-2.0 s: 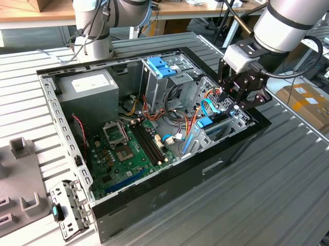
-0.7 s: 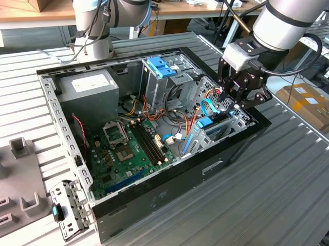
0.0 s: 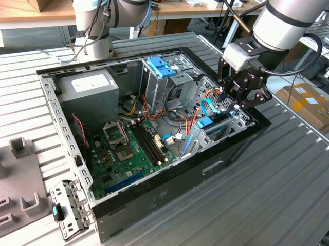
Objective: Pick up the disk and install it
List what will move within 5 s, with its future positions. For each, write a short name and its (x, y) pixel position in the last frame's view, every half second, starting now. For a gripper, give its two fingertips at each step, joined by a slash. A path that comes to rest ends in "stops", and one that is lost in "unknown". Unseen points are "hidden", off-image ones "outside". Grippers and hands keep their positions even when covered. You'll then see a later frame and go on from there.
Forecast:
gripper: (222, 100)/(230, 109) (222, 100)/(230, 109) (224, 96)/(232, 106) (224, 96)/(233, 105) (226, 95)/(235, 104) (228, 94)/(237, 103) (230, 93)/(240, 101) (231, 92)/(241, 100) stops

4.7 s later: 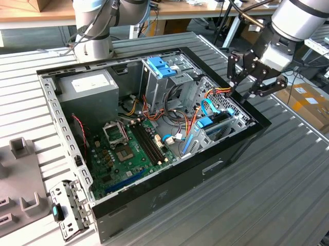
gripper: (231, 92)/(242, 99) (231, 93)/(242, 99) (230, 92)/(241, 97) (228, 90)/(240, 95) (228, 89)/(240, 93) (229, 88)/(240, 92) (228, 87)/(240, 91) stops

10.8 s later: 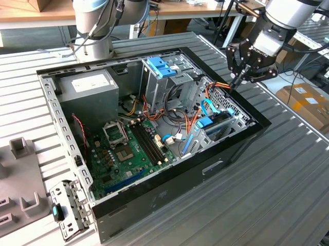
black SATA power connector with coloured wires: (231, 90) (229, 90) (227, 91) (225, 92) (223, 93) (221, 93) (220, 93) (220, 94) (220, 95) (221, 96) (222, 98)
gripper: (232, 85)/(235, 86) (233, 85)/(235, 86) (231, 85)/(233, 87) (227, 87)/(229, 88) (223, 88)/(226, 89) (222, 89)/(224, 90) (222, 89)/(224, 91) (223, 89)/(225, 91) (223, 90)/(225, 91) (224, 91)/(226, 93) (225, 93)/(227, 95)

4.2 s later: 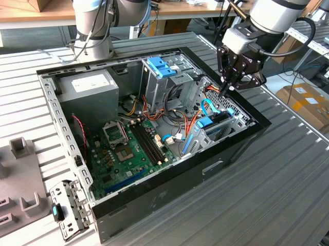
black SATA power connector with coloured wires: (220, 95) (221, 97) (222, 99) (222, 102) (222, 104) (222, 106) (222, 108) (222, 108) (222, 110) stops
gripper: (223, 90)/(225, 92) (225, 92)/(227, 94) (225, 94)/(227, 96) (225, 97)/(227, 99) (226, 98)/(228, 100) (226, 101)/(228, 103) (226, 102)/(228, 104) stops

